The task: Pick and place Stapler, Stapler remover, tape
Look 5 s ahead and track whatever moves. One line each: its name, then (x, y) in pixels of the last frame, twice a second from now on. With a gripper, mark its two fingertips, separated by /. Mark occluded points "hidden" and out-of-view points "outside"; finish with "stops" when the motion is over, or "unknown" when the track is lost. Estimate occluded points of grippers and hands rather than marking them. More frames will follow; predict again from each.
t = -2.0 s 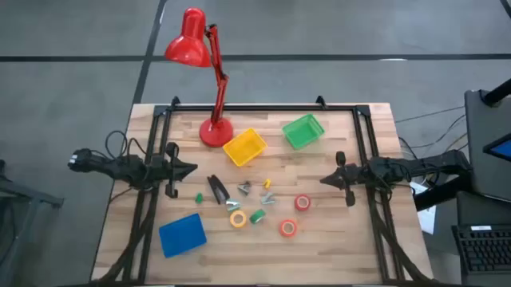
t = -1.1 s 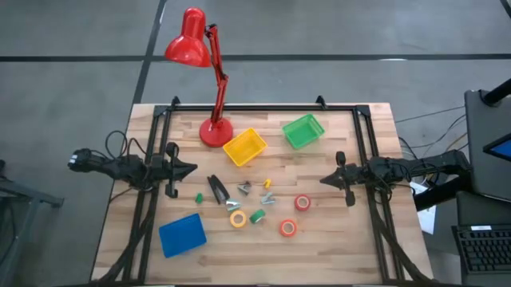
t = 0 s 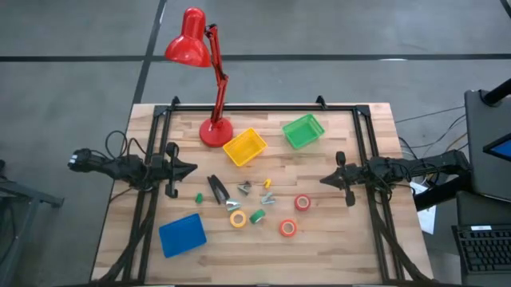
red tape roll: (302, 203) (302, 203) (302, 203) (302, 203) (302, 203) (302, 203) (302, 202) (301, 199) (299, 181) (300, 140) (307, 121)
robot's right gripper: (320, 182)/(320, 181) (320, 177)/(320, 176) (320, 175)/(320, 175) (324, 175)/(324, 174) (308, 195)/(308, 188) (304, 212)/(304, 202) (301, 212)/(300, 204) (298, 205)/(298, 203) (294, 189)/(294, 186) (295, 141)/(296, 139) (302, 126)/(304, 124)

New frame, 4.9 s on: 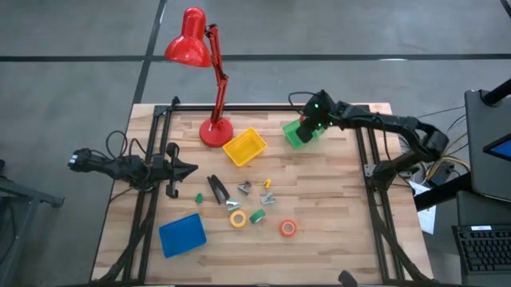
robot's right gripper: (301, 125)/(302, 123) (302, 132)/(303, 130) (302, 133)/(303, 132) (301, 134)/(304, 131) (299, 133)/(303, 127) (292, 149)/(294, 143) (287, 174)/(288, 167) (285, 202)/(284, 194) (285, 218)/(284, 208) (288, 221)/(287, 210) (286, 226)/(285, 216)

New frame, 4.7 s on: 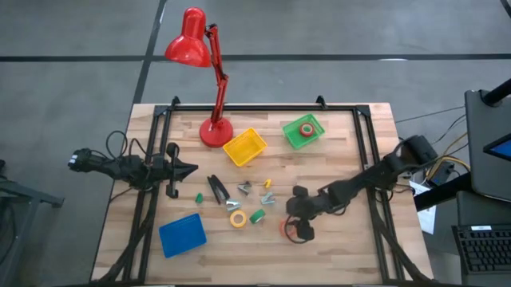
orange tape roll: (288, 228) (288, 228) (288, 228) (289, 218) (293, 181) (300, 143) (302, 135) (305, 128) stops
robot's right gripper: (287, 224)/(286, 214) (287, 226)/(286, 218) (286, 223)/(286, 219) (286, 215)/(286, 213) (290, 176)/(290, 173) (304, 133)/(305, 131) (309, 120)/(311, 118) (306, 120)/(307, 119) (307, 121)/(309, 120) stops

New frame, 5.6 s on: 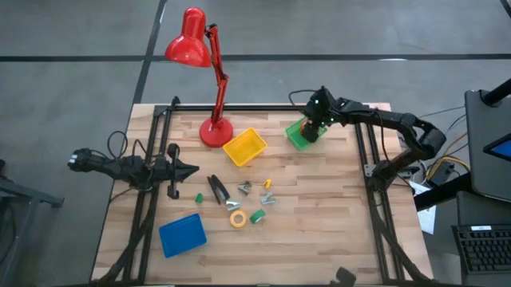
green tape roll: (257, 216) (257, 216) (257, 216) (257, 216) (257, 216) (255, 217) (252, 219) (251, 223) (251, 227) (251, 230) (252, 231)
robot's right gripper: (303, 128)/(306, 122) (283, 165)/(283, 158) (271, 203)/(269, 195) (263, 212)/(263, 204) (264, 221)/(263, 210) (258, 220)/(258, 208) (256, 218)/(254, 209) (253, 219)/(251, 211) (249, 224)/(246, 216) (249, 226)/(248, 223) (256, 219)/(255, 218)

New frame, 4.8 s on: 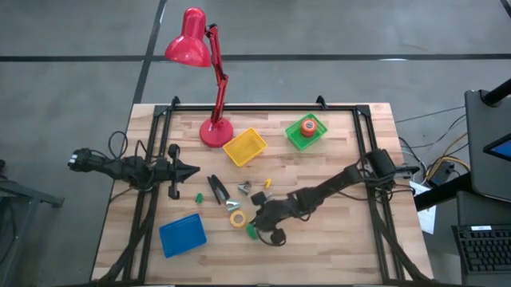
green tape roll: (252, 231) hidden hidden hidden hidden hidden hidden hidden hidden (303, 137) (303, 137)
robot's right gripper: (251, 225)/(250, 224) (269, 198)/(268, 197) (292, 151)/(292, 150) (306, 128)/(306, 127) (303, 128)/(303, 127) (302, 130)/(302, 128) (300, 131)/(300, 129) (298, 131)/(298, 131) (298, 127)/(298, 127) (301, 130)/(301, 130) (308, 136)/(308, 136)

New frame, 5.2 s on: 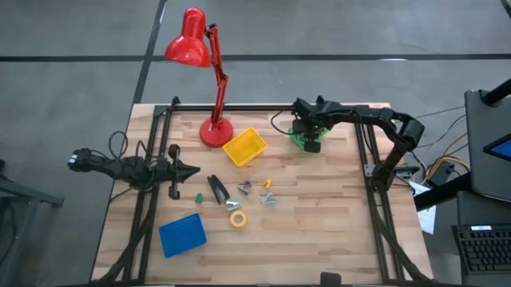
robot's right gripper: (307, 135)/(307, 135) (304, 136)/(304, 136) (298, 132)/(298, 132) (291, 141)/(291, 136) (282, 166)/(281, 158) (276, 187)/(273, 180) (272, 193)/(271, 188) (268, 195)/(267, 190) (268, 196)/(267, 193) (267, 196)/(267, 195) (259, 184)/(259, 184)

